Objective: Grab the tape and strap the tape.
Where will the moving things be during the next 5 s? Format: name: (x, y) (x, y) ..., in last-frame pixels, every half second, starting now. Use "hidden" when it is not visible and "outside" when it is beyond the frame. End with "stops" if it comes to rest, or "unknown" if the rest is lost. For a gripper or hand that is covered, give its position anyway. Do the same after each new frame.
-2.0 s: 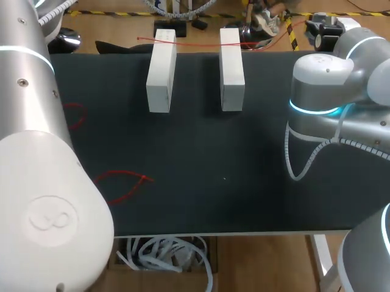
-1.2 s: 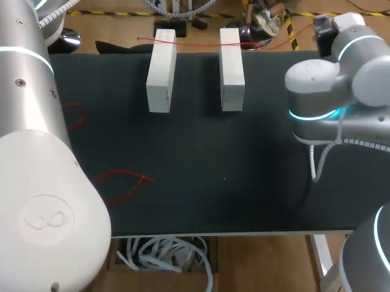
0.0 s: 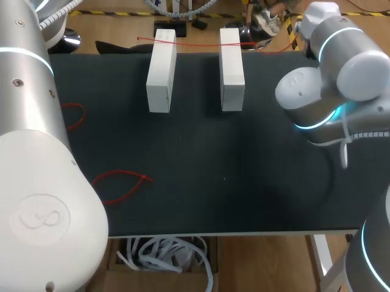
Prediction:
red zip tie: (268, 32) (273, 31) (275, 30) (275, 30) (274, 30) (272, 26) (269, 24) (268, 22) (266, 21) stops
robot's right gripper: (303, 20) (305, 17) (308, 17) (308, 17) (309, 19) (303, 9) (292, 5) (287, 0) (280, 1) outside outside

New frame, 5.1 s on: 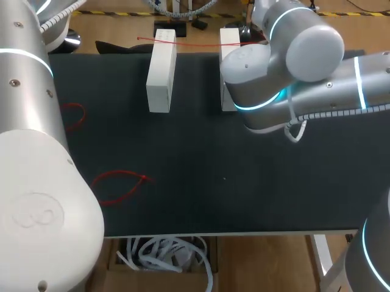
robot's right gripper: outside outside outside outside outside outside outside (263, 0) outside (258, 0) (256, 1)

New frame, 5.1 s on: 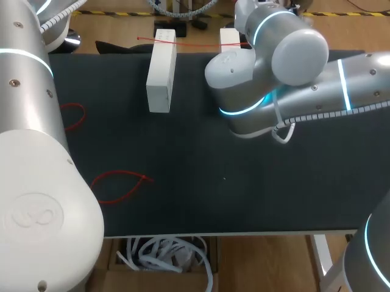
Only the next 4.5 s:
red zip tie: hidden hidden hidden hidden hidden (261, 21) (263, 22) (263, 22) (227, 20) (200, 18)
robot's left gripper: outside outside outside outside outside outside outside outside outside (158, 2)
robot's right gripper: (255, 1) (254, 1) (254, 2) (254, 3) (258, 4) (280, 23) (300, 25) (301, 20) stops

